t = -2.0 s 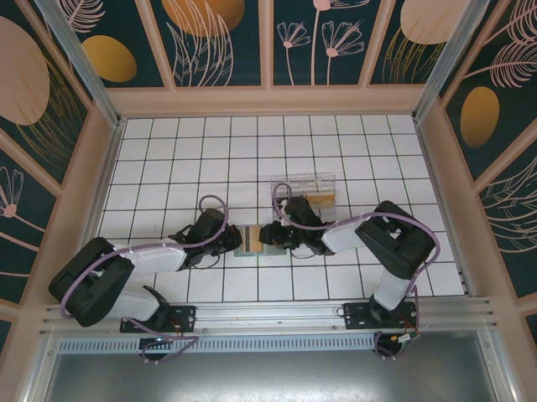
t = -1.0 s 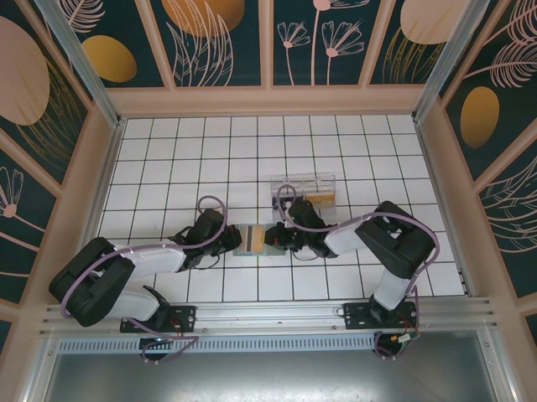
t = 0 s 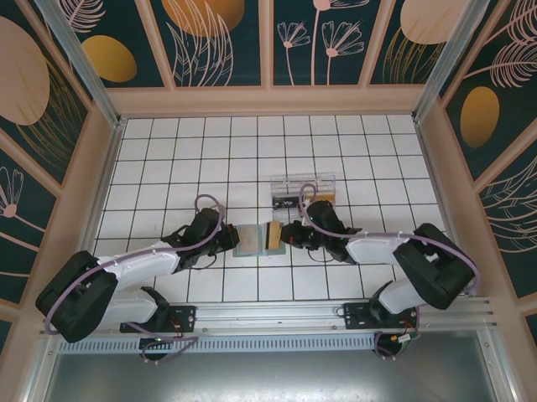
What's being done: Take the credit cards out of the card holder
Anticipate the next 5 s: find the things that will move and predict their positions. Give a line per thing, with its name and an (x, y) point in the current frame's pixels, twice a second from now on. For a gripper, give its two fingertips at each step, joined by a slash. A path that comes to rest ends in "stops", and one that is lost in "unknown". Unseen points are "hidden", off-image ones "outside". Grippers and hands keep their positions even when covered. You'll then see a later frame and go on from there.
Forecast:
gold card with black stripe: (274, 235) (282, 214) (287, 201) hidden hidden hidden hidden hidden (320, 199) stops
robot's left gripper: (237, 232)/(238, 232) (231, 225)/(241, 221) (213, 213)/(233, 205) (200, 217)/(219, 210) (198, 219)/(218, 212) (198, 219)/(218, 212) (198, 220)/(219, 213) (199, 220)/(219, 213) (200, 223)/(222, 216) (204, 233)/(226, 224) (216, 241)/(234, 234)
robot's right gripper: (278, 230)/(278, 230) (291, 209)/(291, 209) (298, 198)/(298, 198) (313, 203)/(313, 202) (320, 198)/(320, 198) (320, 196)/(320, 196) (321, 197)/(321, 196) (320, 196)/(320, 190) (312, 183)/(315, 177) (300, 190)/(305, 187) (284, 231)/(286, 230)

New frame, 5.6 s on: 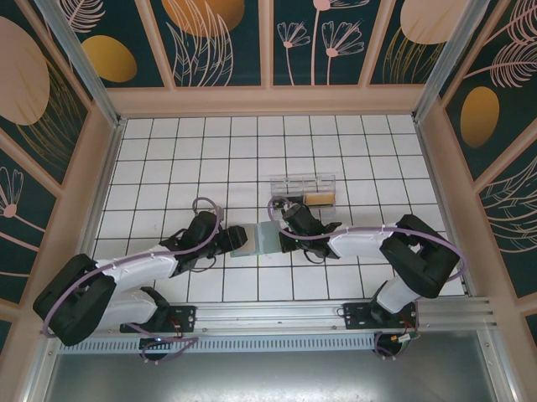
robot's left gripper: (231, 236)/(245, 230) (235, 235)/(248, 230) (238, 235)/(251, 230) (241, 235)/(257, 229) (240, 234)/(259, 226) (232, 229)/(245, 225) (236, 232)/(237, 232) stops
robot's right gripper: (281, 232)/(282, 232) (281, 232)/(282, 232) (280, 233)/(281, 232) (280, 232)/(281, 232) (280, 233)/(281, 232) (273, 222)/(276, 222) (254, 231)/(258, 231) stops

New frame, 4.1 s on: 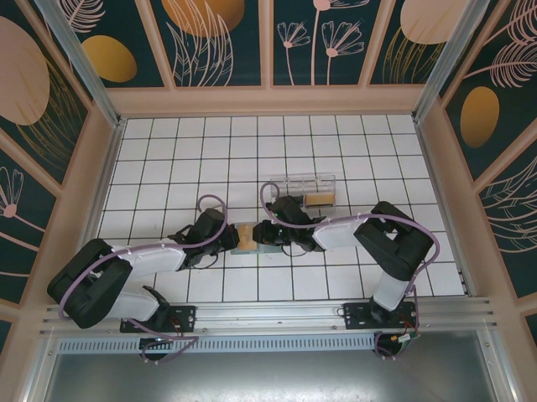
gold VIP card: (247, 237) (247, 237) (247, 237) (250, 237) (253, 237) (257, 237) (258, 237) (258, 237) (258, 237) (262, 236) (277, 229)
robot's left gripper: (237, 232)/(237, 232) (237, 232)/(237, 232) (238, 232)/(238, 232) (238, 232)/(238, 232) (238, 232)/(238, 232) (238, 232)/(238, 232) (237, 233)/(239, 232) (247, 235)/(248, 234) stops
robot's right gripper: (251, 231)/(255, 231) (254, 230)/(258, 231) (253, 232)/(256, 233) (254, 231)/(258, 232) (255, 232)/(255, 232) (263, 232)/(263, 232) (265, 232)/(265, 232) (265, 232)/(265, 232) (262, 231)/(264, 231) (263, 231)/(264, 231) (284, 224)/(284, 224)

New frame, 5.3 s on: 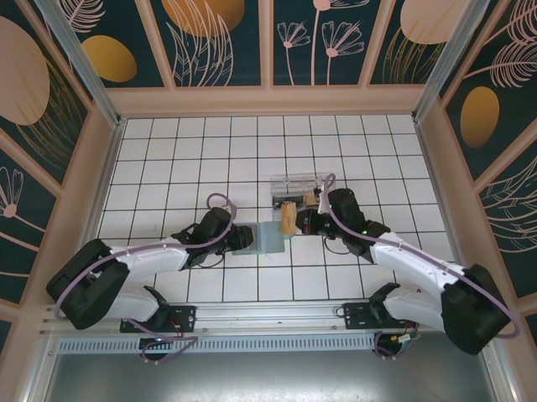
gold VIP card: (289, 219) (300, 193) hidden hidden hidden hidden hidden hidden hidden hidden (320, 201)
robot's left gripper: (242, 233)/(252, 230) (225, 211)/(246, 205) (205, 214)/(224, 210) (200, 218)/(219, 213) (200, 219)/(220, 214) (200, 220)/(220, 214) (200, 220)/(220, 215) (202, 224)/(223, 218) (208, 236)/(231, 228) (221, 240)/(239, 232) (232, 235)/(246, 230)
robot's right gripper: (295, 213)/(295, 213) (306, 190)/(307, 190) (315, 200)/(316, 200) (317, 199)/(317, 199) (321, 198)/(321, 198) (321, 197)/(321, 195) (320, 196)/(320, 188) (310, 179)/(315, 171) (287, 192)/(293, 188) (281, 233)/(286, 232) (278, 236)/(281, 235)

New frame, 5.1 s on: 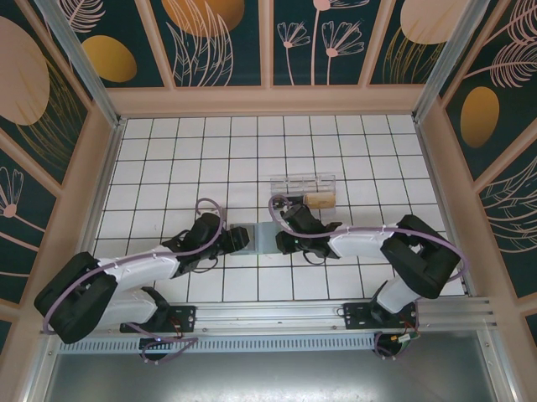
robot's left gripper: (233, 236)/(247, 231) (236, 235)/(250, 230) (239, 234)/(255, 229) (234, 230)/(252, 225) (235, 234)/(253, 229) (239, 233)/(257, 228) (235, 232)/(251, 227) (237, 233)/(254, 229) (240, 233)/(261, 227) (240, 232)/(261, 227) (233, 227)/(246, 223)
robot's right gripper: (277, 237)/(280, 236) (276, 237)/(279, 236) (276, 237)/(279, 236) (276, 237)/(279, 236) (275, 236)/(278, 235) (275, 236)/(278, 235) (274, 236)/(278, 235) (274, 236)/(278, 235) (274, 236)/(278, 235) (276, 233)/(281, 232) (264, 223)/(270, 223)

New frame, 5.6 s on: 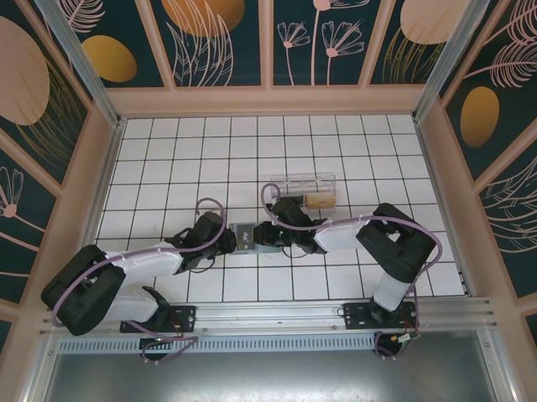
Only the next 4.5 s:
black VIP card: (246, 237) (248, 236) (249, 235) (259, 235) (264, 234) (263, 235) (262, 236) (264, 238) (273, 234) (282, 228)
robot's left gripper: (232, 235)/(234, 235) (234, 235)/(236, 234) (235, 234)/(235, 234) (234, 234)/(235, 234) (232, 234)/(238, 232) (247, 231)/(250, 230) (251, 234)/(252, 234) (252, 234)/(252, 234) (250, 234)/(251, 234) (238, 221)/(254, 216)
robot's right gripper: (251, 231)/(255, 232) (251, 232)/(254, 233) (256, 232)/(257, 232) (267, 231)/(267, 231) (271, 228)/(272, 228) (270, 232)/(271, 232) (268, 234)/(270, 234) (266, 232)/(266, 232) (279, 232)/(279, 233) (293, 208)/(293, 208)

